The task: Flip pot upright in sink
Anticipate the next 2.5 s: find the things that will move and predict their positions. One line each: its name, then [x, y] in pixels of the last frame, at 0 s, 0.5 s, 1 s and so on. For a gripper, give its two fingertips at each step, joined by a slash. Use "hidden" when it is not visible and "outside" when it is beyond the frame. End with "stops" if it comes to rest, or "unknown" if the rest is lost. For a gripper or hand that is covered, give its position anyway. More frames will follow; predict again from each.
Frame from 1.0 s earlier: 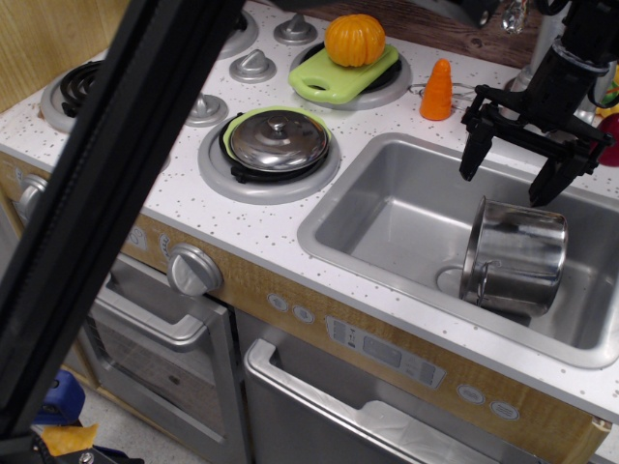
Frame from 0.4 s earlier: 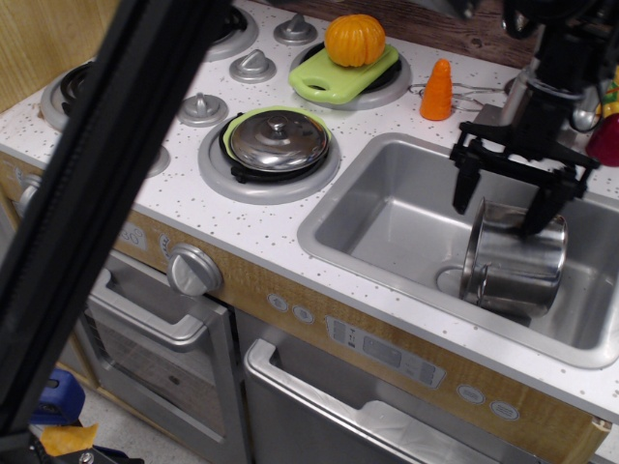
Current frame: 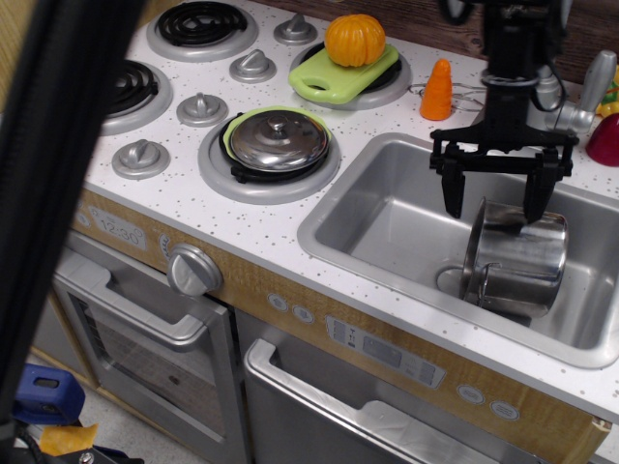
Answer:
stainless steel pot: [514, 257] [514, 257] [514, 255] [517, 255] [517, 255] [451, 236]
black robot gripper: [456, 218]/[530, 222] [457, 241]/[526, 222] [475, 251]/[535, 210] [492, 247]/[542, 214] [512, 245]/[559, 226] [483, 232]/[512, 227]

